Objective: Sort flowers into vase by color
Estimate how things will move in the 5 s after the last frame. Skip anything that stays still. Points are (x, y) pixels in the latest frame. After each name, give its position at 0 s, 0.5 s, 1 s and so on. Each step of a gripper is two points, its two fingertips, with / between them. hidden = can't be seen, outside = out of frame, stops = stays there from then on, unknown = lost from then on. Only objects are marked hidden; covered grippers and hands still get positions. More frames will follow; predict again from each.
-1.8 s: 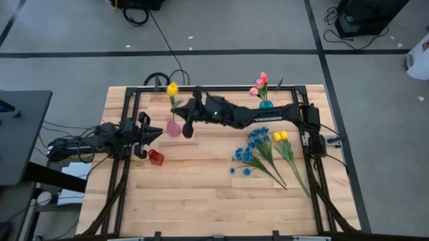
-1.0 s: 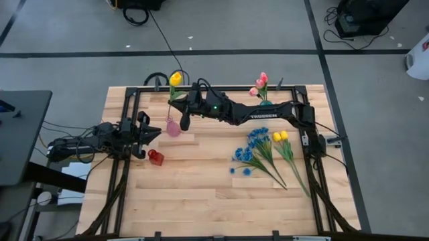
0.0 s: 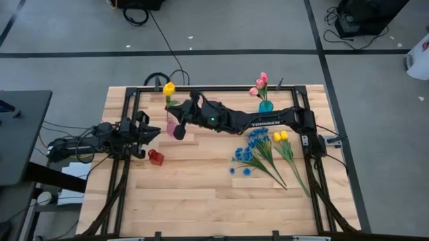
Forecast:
yellow tulip: (170, 100) (165, 100) (164, 100) (166, 100) (169, 101) (171, 104) (173, 107) (175, 106) stops
pink glass vase: (173, 127) (173, 127) (173, 127) (173, 128) (174, 128) (178, 128) (183, 128) stops
robot's right gripper: (166, 106)/(166, 106) (163, 98)/(163, 98) (162, 104)/(162, 104) (165, 103)/(165, 103) (168, 109)/(168, 108) (176, 116)/(176, 116) (178, 119)/(178, 117) (183, 119)/(186, 114) (201, 138)/(204, 132) (248, 157)/(251, 153) (275, 164)/(278, 162)

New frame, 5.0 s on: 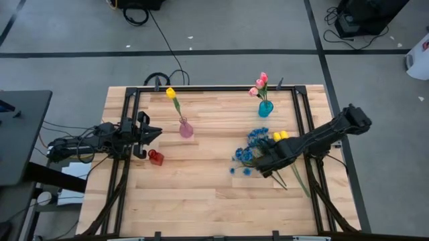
yellow tulip: (288, 157) (288, 157) (285, 158) (283, 159) (262, 151) (227, 147) (203, 131) (198, 120) (191, 108) (186, 98) (184, 101)
robot's left gripper: (161, 129)/(161, 132) (161, 129)/(161, 131) (161, 129)/(161, 131) (161, 129)/(161, 131) (161, 129)/(161, 131) (161, 129)/(161, 131) (162, 135)/(162, 138) (165, 134)/(164, 136) (163, 121)/(163, 123) stops
robot's right gripper: (275, 164)/(278, 162) (287, 169)/(291, 167) (291, 167)/(294, 165) (290, 167)/(290, 167) (267, 160)/(267, 160) (233, 158)/(233, 158) (208, 146)/(208, 146) (196, 132)/(196, 132) (187, 115)/(187, 115) (184, 106)/(184, 106) (181, 111)/(181, 110)

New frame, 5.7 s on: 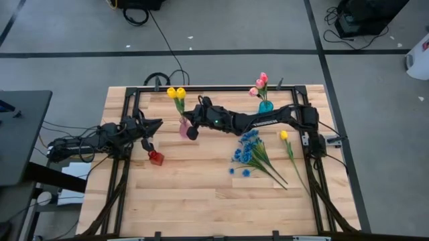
robot's right gripper: (182, 114)/(183, 112) (182, 117)/(184, 114) (187, 121)/(190, 115) (221, 145)/(224, 138) (273, 157)/(279, 152) (293, 167)/(296, 164) (291, 164)/(295, 163) (293, 164)/(296, 162) (276, 163)/(280, 161) (297, 158)/(300, 157) (290, 161)/(293, 160)

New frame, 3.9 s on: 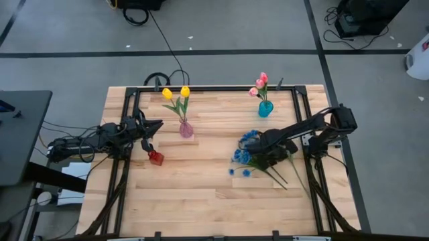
yellow tulip: (292, 160) (291, 161) (290, 162) (282, 163) (280, 165) (273, 161) (258, 154) (242, 147) (224, 149) (222, 149) (220, 148)
robot's right gripper: (277, 164)/(281, 162) (296, 158)/(299, 157) (291, 161)/(294, 159) (278, 164)/(281, 163) (280, 170)/(283, 168) (281, 173)/(283, 172) (280, 161)/(280, 161) (246, 157)/(247, 157) (224, 158)/(224, 158) stops

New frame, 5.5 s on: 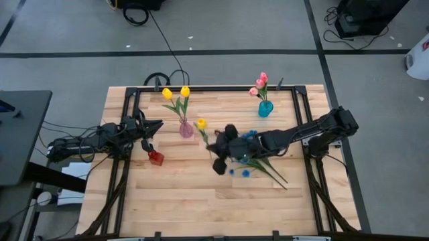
yellow tulip: (205, 137) (193, 120) (191, 107) (182, 107) (177, 109) (181, 108) stops
robot's left gripper: (162, 121)/(163, 123) (162, 121)/(163, 123) (162, 121)/(163, 123) (162, 120)/(162, 123) (162, 121)/(163, 123) (162, 121)/(163, 123) (162, 121)/(163, 123) (159, 142)/(159, 145) (163, 141)/(159, 151) (172, 141)/(171, 150) (157, 147)/(157, 157)
robot's right gripper: (207, 148)/(207, 148) (187, 118)/(187, 118) (188, 109)/(188, 109) (181, 108)/(182, 107) (176, 112)/(177, 112) (180, 117)/(182, 113) (187, 124)/(189, 119) (206, 144)/(208, 139) (226, 153)/(228, 149) (229, 149)/(230, 145) (230, 148)/(231, 144)

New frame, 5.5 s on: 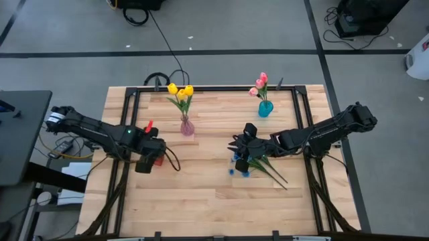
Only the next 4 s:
red glass vase: (156, 158) (156, 158) (167, 160) (183, 167) (188, 168) stops
blue flower sprig: (253, 165) (253, 165) (253, 165) (253, 165) (253, 165) (253, 165) (247, 163) (227, 159) (206, 155)
robot's left gripper: (155, 148)/(154, 158) (155, 149)/(153, 157) (167, 152)/(165, 159) (185, 159)/(183, 166) (190, 160)/(187, 168) (190, 155)/(186, 168) (183, 146)/(181, 159) (179, 152)/(178, 163) (179, 159)/(178, 170)
robot's right gripper: (228, 148)/(229, 145) (228, 149)/(229, 145) (242, 149)/(243, 145) (258, 165)/(260, 162) (271, 178)/(273, 175) (270, 178)/(271, 176) (267, 172)/(267, 172) (240, 159)/(240, 158) (200, 162)/(200, 161)

